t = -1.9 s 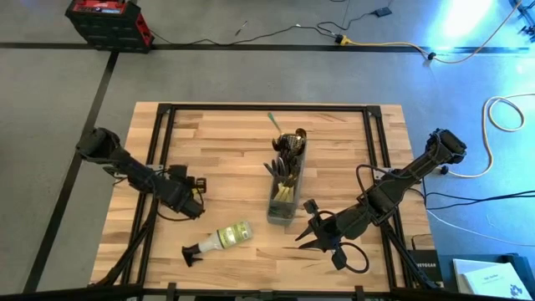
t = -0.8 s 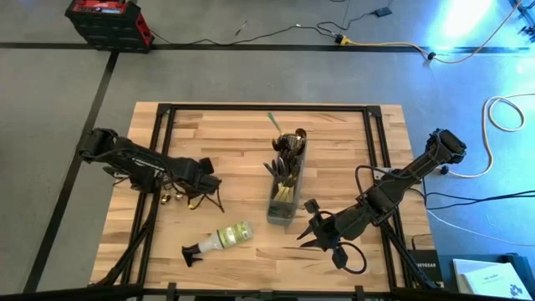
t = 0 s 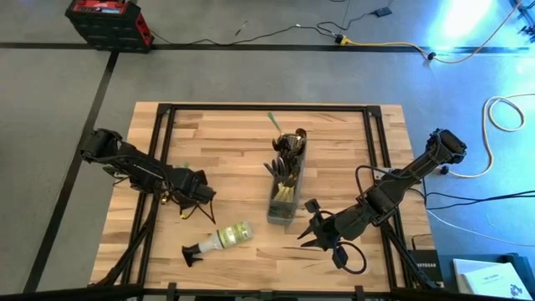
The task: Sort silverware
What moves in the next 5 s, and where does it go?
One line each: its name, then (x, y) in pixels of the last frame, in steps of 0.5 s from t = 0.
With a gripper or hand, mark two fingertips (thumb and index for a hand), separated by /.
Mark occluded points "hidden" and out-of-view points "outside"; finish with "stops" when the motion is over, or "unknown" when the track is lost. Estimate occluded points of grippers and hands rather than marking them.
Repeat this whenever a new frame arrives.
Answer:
gold spoon with green handle: (181, 181) (180, 182) (179, 182) (178, 182) (179, 183) (182, 186) (187, 187) (204, 189) (237, 194) (269, 199) (277, 200)
robot's left gripper: (184, 183)/(179, 184) (182, 185)/(177, 186) (183, 186)/(180, 187) (186, 189)/(186, 189) (190, 189)/(190, 189) (206, 191)/(206, 191) (214, 189)/(214, 189) (224, 190)/(224, 190) (250, 206)/(250, 206) (278, 209)/(278, 209) (282, 212)/(282, 212)

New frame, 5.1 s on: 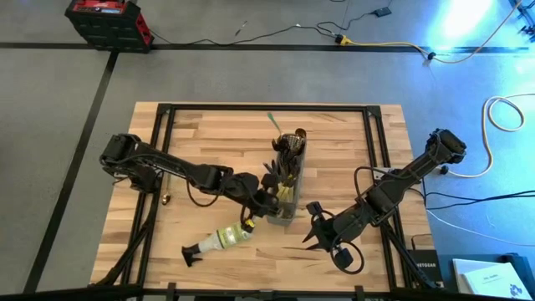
gold spoon with green handle: (168, 184) (168, 184) (168, 184) (168, 184) (168, 184) (168, 184) hidden hidden hidden (176, 186) (186, 189)
robot's left gripper: (281, 213)/(281, 213) (280, 210)/(279, 212) (283, 207)/(280, 214) (238, 182)/(238, 189) (181, 185)/(184, 190) (166, 198)/(168, 204) (165, 203)/(165, 203) (164, 202)/(164, 202) (165, 203)/(165, 203) (179, 211)/(179, 211) (206, 217)/(206, 217)

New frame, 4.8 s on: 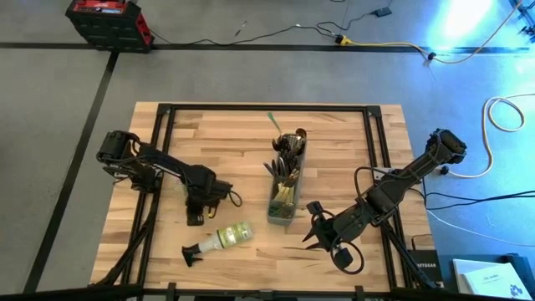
gold spoon with green handle: (186, 189) hidden hidden hidden (211, 192) (211, 192) (214, 193) (251, 197) (272, 198) stops
robot's left gripper: (194, 215)/(194, 215) (212, 210)/(212, 210) (213, 193)/(213, 193) (218, 197)/(217, 197) (218, 195)/(213, 196) (217, 194)/(214, 195) (223, 195)/(223, 195) (270, 200)/(270, 200) (285, 209)/(285, 209) stops
robot's right gripper: (306, 248)/(303, 243) (306, 248)/(304, 243) (306, 248)/(304, 243) (305, 246)/(303, 241) (305, 246)/(303, 241) (305, 246)/(303, 241) (308, 248)/(306, 243) (315, 241)/(314, 236) stops

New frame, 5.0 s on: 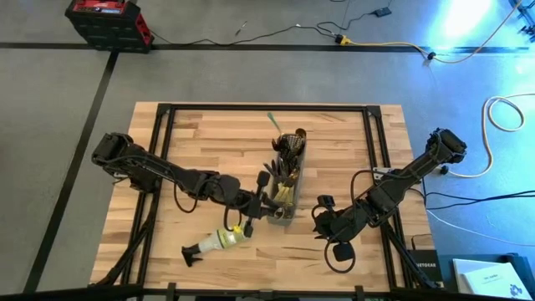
robot's left gripper: (284, 211)/(284, 211) (284, 211)/(284, 211) (286, 207)/(286, 207) (287, 203)/(287, 203) (286, 204)/(286, 204) (285, 205)/(285, 205) (283, 207)/(283, 207) (283, 207)/(283, 207) (281, 202)/(280, 206) (277, 197)/(275, 206) (251, 183)/(251, 187)
robot's right gripper: (315, 238)/(314, 233) (314, 237)/(313, 232) (303, 239)/(302, 234) (303, 239)/(302, 234) (303, 239)/(302, 234) (303, 239)/(302, 234) (303, 238)/(302, 233) (303, 238)/(302, 233) (303, 239)/(302, 234) (303, 236)/(302, 231) (315, 186)/(315, 186)

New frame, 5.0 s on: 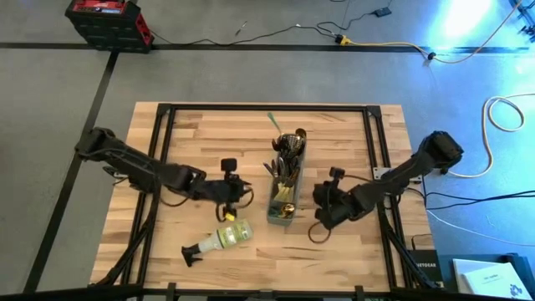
gold spoon with green handle: (282, 205) (282, 205) (308, 207) (317, 206) (326, 205) stops
gold spoon with green handle: (285, 201) (285, 201) (308, 196) (319, 194) (331, 191) stops
gray silverware caddy: (287, 181) (287, 181) (303, 184) (315, 182) (328, 181) stops
human hand: outside outside outside outside outside (262, 281)/(226, 273) (268, 276)/(232, 270) (269, 268)/(234, 264) (265, 267)/(235, 263) (259, 267)/(238, 263) (260, 275)/(239, 272)
robot's left gripper: (251, 183)/(251, 187) (262, 182)/(262, 182) (292, 215)/(292, 215) (308, 202)/(308, 202) (287, 168)/(287, 168) (278, 123)/(276, 128) (289, 124)/(283, 132) (282, 124)/(277, 131) (281, 125)/(277, 133) (280, 122)/(278, 129) (286, 118)/(288, 125)
robot's right gripper: (315, 186)/(315, 186) (313, 192)/(313, 192) (322, 209)/(322, 209) (346, 217)/(346, 217) (358, 229)/(358, 229) (363, 238)/(364, 234) (359, 234)/(364, 222) stops

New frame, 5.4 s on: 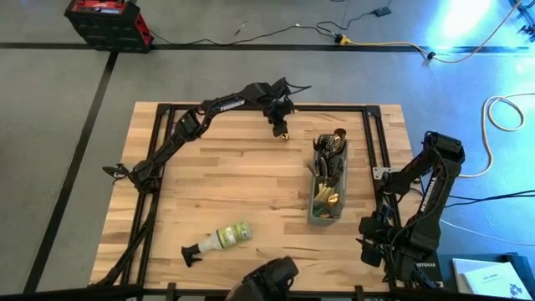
gold spoon with green handle: (278, 126) hidden hidden hidden hidden (278, 126) (278, 126) (278, 127) (276, 131) (277, 140) (295, 150)
robot's left gripper: (286, 129)/(287, 132) (283, 130)/(283, 130) (289, 126)/(289, 126) (282, 84)/(282, 84) (254, 101)/(254, 101) (243, 137)/(243, 137) (242, 148)/(242, 148) (242, 149)/(242, 149) (242, 150)/(242, 150) (242, 151)/(242, 151) (242, 156)/(242, 156)
robot's right gripper: (357, 239)/(362, 223) (357, 239)/(362, 223) (362, 231)/(366, 217) (328, 177)/(333, 166) (271, 94)/(276, 85) (260, 126)/(267, 117) (274, 134)/(281, 126) (278, 137)/(285, 129) (278, 137)/(278, 136) (278, 145)/(279, 145) (300, 152)/(300, 152)

